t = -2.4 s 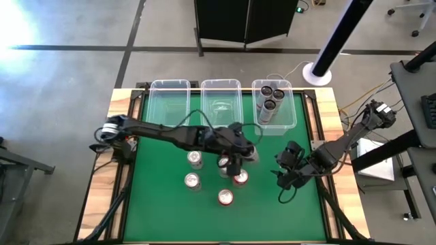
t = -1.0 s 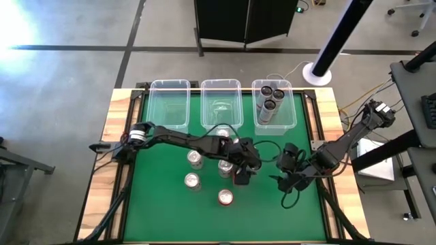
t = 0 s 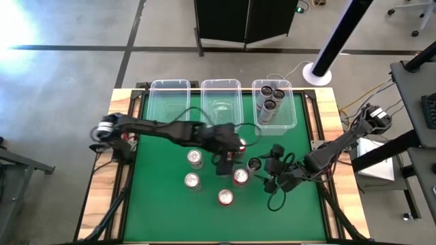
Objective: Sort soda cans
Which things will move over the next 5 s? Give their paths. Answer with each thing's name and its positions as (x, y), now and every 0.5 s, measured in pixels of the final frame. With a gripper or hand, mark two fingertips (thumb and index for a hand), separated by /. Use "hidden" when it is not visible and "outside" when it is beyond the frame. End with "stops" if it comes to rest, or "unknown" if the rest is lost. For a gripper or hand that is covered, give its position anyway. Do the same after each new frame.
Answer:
slim silver can with black top: (253, 167) (254, 159) (255, 149) (287, 103) (282, 109) (279, 114) stops
left gripper: (246, 144)/(242, 163) (231, 129)/(227, 153) (215, 133)/(216, 150) (215, 133)/(216, 150) (209, 126)/(210, 144) (203, 122)/(205, 140) (199, 130)/(200, 148) (196, 139)/(196, 156) (200, 141)/(200, 160) (199, 138)/(202, 155) (200, 135)/(204, 152)
right gripper: (258, 157)/(253, 175) (255, 150)/(251, 166) (255, 139)/(252, 154) (285, 98)/(284, 112) (280, 104)/(280, 117) (274, 112)/(274, 124) (266, 121)/(264, 136) (258, 131)/(253, 149) (249, 154)/(245, 172) (243, 164)/(240, 182) (237, 171)/(236, 187)

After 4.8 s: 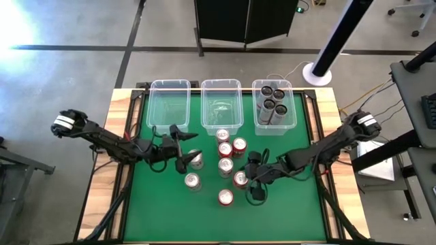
red soda can: (240, 180) (238, 174) (236, 157) (220, 104) (221, 103) (221, 101) (222, 101) (223, 105) (223, 109) (223, 112) (223, 114)
left gripper: (198, 135)/(202, 151) (200, 136)/(203, 153) (196, 136)/(198, 154) (191, 132)/(194, 150) (191, 133)/(193, 152) stops
right gripper: (240, 169)/(237, 186) (235, 165)/(234, 182) (234, 148)/(233, 166) (220, 96)/(217, 112) (219, 95)/(217, 109) (219, 94)/(217, 108) (220, 94)/(219, 108) (221, 98)/(221, 113) (224, 101)/(223, 119) (227, 104)/(224, 124) (229, 113)/(227, 134)
hand on the left: outside outside outside (149, 18)/(146, 24) (233, 43)/(228, 48) (348, 19)/(345, 26) (420, 8)/(419, 16) outside outside outside outside
hand on the right: outside outside outside (204, 7)/(208, 10) (256, 7)/(258, 10) (305, 12)/(309, 16) outside outside outside outside outside

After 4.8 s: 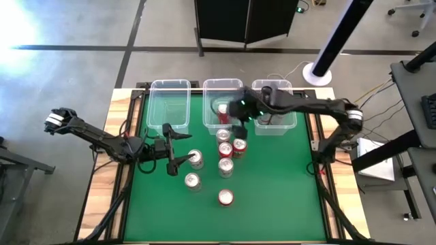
red soda can: (239, 148) (239, 148) (239, 149) (239, 151) (239, 152) (240, 149) (225, 99) (216, 95) (217, 97) stops
left gripper: (192, 136)/(195, 154) (192, 137)/(195, 155) (193, 138)/(196, 156) (193, 138)/(196, 156) (193, 138)/(196, 156) (194, 154)/(189, 174) (195, 154)/(190, 173) (197, 147)/(196, 166) (197, 148)/(194, 168) (197, 148)/(195, 167) (199, 151)/(196, 170)
right gripper: (228, 105)/(225, 127) (231, 124)/(229, 143) (234, 139)/(233, 156) (234, 142)/(234, 158) (234, 146)/(235, 161) (236, 142)/(237, 157) (224, 92)/(221, 108) (216, 89)/(211, 102) (218, 89)/(212, 102) (221, 90)/(212, 103) (228, 135)/(221, 153)

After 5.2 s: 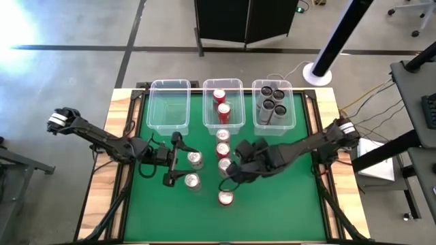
red soda can: (223, 152) (222, 152) (222, 151) (222, 150) (221, 150) (221, 150) (219, 143) (226, 114) (233, 87) (231, 92) (229, 96)
right gripper: (230, 152)/(225, 173) (221, 144)/(219, 162) (219, 143)/(219, 160) (218, 143)/(219, 159) (217, 143)/(219, 157) (217, 143)/(219, 157) (216, 135)/(217, 150) (225, 107)/(222, 121) (234, 82)/(227, 95) (233, 86)/(225, 99) (232, 90)/(223, 103)

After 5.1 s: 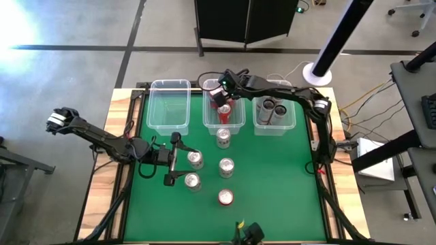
red soda can: (225, 198) (225, 198) (225, 198) (225, 198) (225, 198) (225, 198) (221, 199) (219, 172) (226, 128) (231, 113) (230, 114)
right gripper: (232, 91)/(223, 103) (230, 126)/(223, 141) (227, 162)/(224, 179) (224, 186)/(224, 204) (222, 189)/(223, 206) (221, 190)/(223, 206) (219, 191)/(220, 207) (219, 164)/(217, 180) (225, 121)/(222, 136) (229, 105)/(226, 120) (228, 107)/(226, 122)

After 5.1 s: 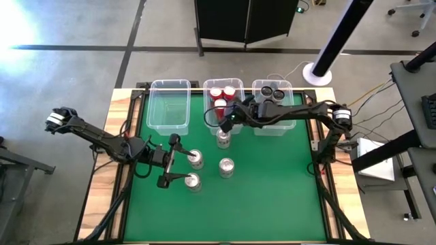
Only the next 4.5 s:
left gripper: (196, 156)/(191, 176) (195, 156)/(190, 176) (194, 156)/(189, 176) (194, 156)/(188, 176) (194, 156)/(189, 176) (194, 156)/(189, 176) (195, 156)/(190, 174) (197, 151)/(195, 169) stops
right gripper: (228, 108)/(225, 122) (228, 115)/(225, 129) (229, 122)/(225, 137) (229, 128)/(225, 143) (228, 129)/(224, 146) (226, 130)/(224, 148) (227, 137)/(225, 156) (233, 168)/(230, 189) (238, 178)/(234, 199) (243, 183)/(239, 204)

